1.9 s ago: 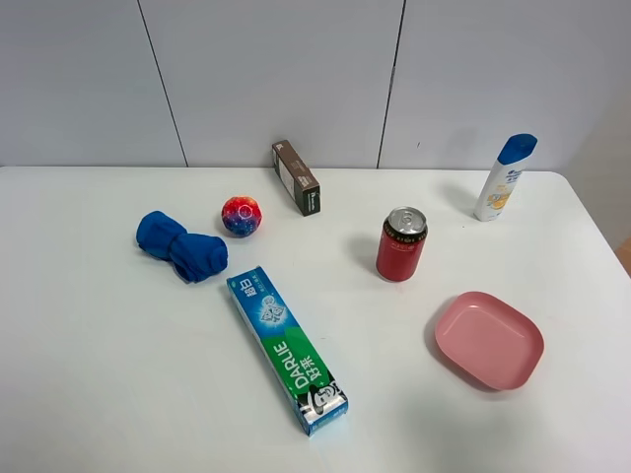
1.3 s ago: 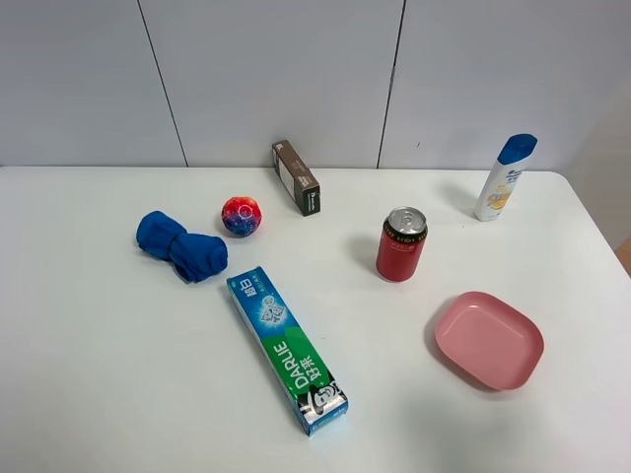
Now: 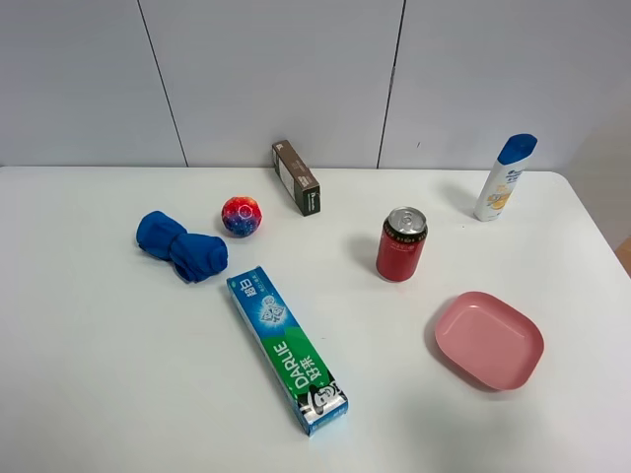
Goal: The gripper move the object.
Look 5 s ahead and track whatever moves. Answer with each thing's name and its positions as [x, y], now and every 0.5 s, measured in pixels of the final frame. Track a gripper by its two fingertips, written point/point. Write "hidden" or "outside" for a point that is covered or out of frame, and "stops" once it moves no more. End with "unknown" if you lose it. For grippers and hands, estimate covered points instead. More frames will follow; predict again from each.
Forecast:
multicolored ball: [242, 216] [242, 216] [242, 216] [242, 216] [242, 216] [242, 216] [242, 216] [242, 216] [240, 206] [244, 191] [301, 138]
black robot gripper: outside [20, 192]/[17, 179] [110, 183]/[108, 174] [190, 186]/[191, 177] [238, 197]/[243, 187] [249, 203]/[254, 193] [253, 215]/[259, 200] [255, 228]/[260, 204] [254, 219]/[259, 196] [259, 202]/[264, 181] [318, 150]/[316, 122]

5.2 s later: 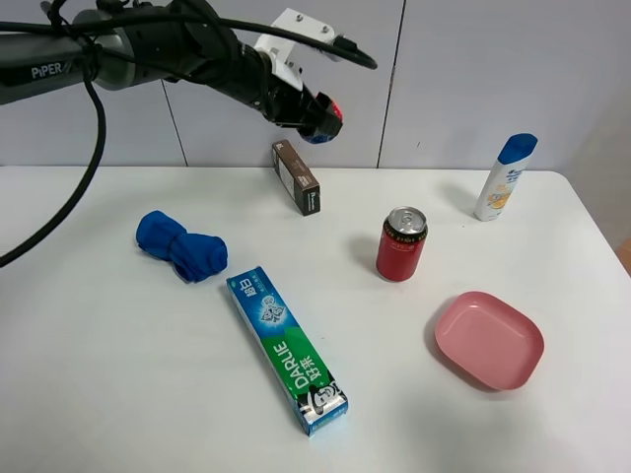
multicolored ball: [319, 121] [324, 127] [329, 134] [266, 131] [197, 157] [166, 192] [145, 227] [130, 256] [137, 268] [144, 289] [144, 318]
black robot gripper: [336, 133]/[332, 102] [339, 144]/[335, 114] [341, 154]/[338, 125] [282, 147]/[288, 126] [215, 170]/[226, 149] [186, 205]/[195, 181] [168, 238]/[174, 212] [154, 265]/[159, 238] [159, 266]/[163, 238] [163, 263]/[165, 235] [171, 246]/[169, 216]

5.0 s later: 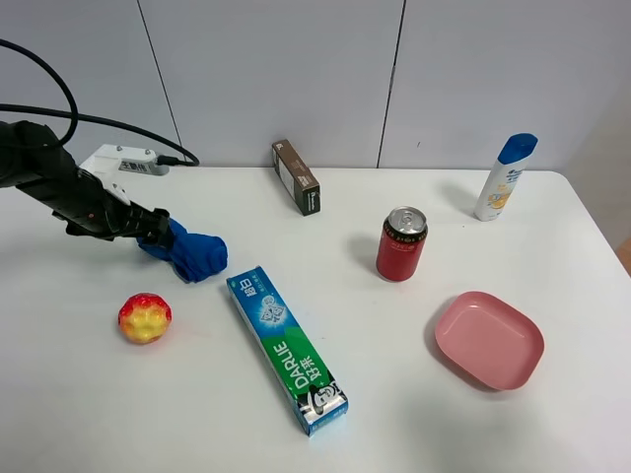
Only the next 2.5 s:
multicolored ball: [144, 318] [121, 309] [108, 278] [106, 270] [124, 273] [138, 276]
black robot gripper: [171, 246]/[169, 216] [81, 63]/[95, 32] outside outside outside outside

